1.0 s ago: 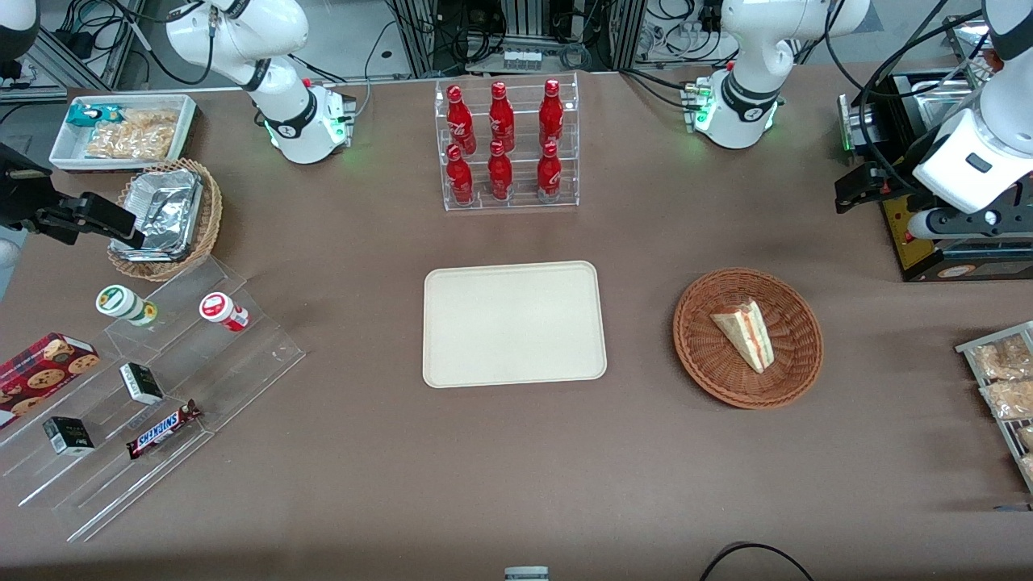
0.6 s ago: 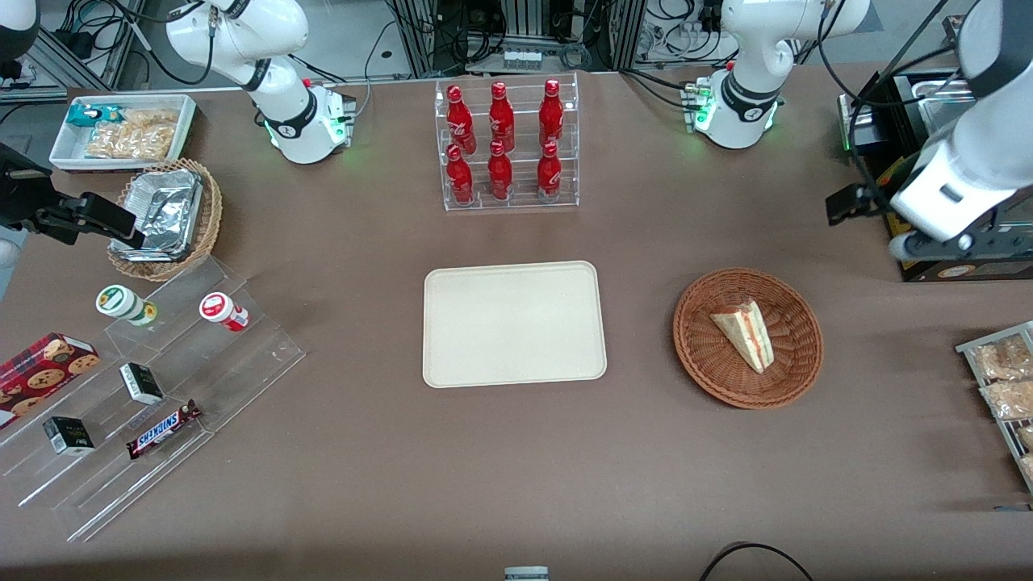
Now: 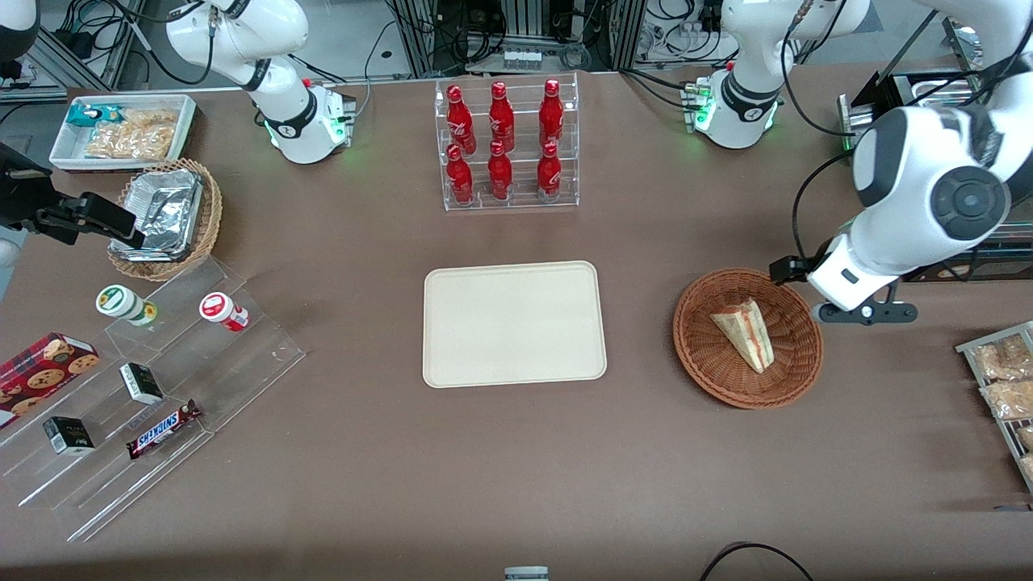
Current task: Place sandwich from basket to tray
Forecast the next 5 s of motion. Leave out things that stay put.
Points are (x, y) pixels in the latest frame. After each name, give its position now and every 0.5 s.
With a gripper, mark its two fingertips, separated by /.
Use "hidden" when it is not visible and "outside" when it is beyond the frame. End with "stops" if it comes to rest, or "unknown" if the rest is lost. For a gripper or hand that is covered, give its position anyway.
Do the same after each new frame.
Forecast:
wrapped triangular sandwich: (744, 332) (744, 333) (745, 334) (745, 335) (744, 332) (740, 321) (668, 318) (591, 322) (541, 326) (515, 328) (515, 329)
gripper: (781, 279)/(836, 278) (756, 306)/(801, 295) (736, 321)/(772, 298) (728, 332)/(760, 307) (739, 323)/(752, 315) (742, 304)/(753, 300) (668, 292)/(676, 290) (586, 301)/(594, 299) (521, 302)/(528, 301) (510, 309)/(516, 308) (507, 313)/(522, 310)

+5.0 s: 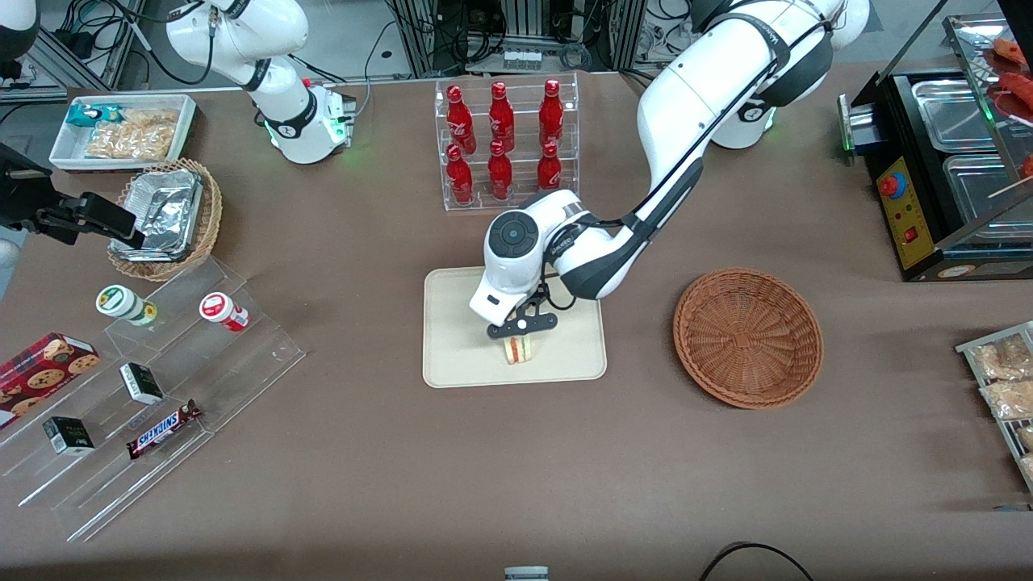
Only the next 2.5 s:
gripper: (507, 313)/(522, 310) (486, 311)/(531, 303) (546, 296)/(593, 278) (637, 310)/(688, 290) (708, 279)/(764, 265) (800, 220)/(863, 216)

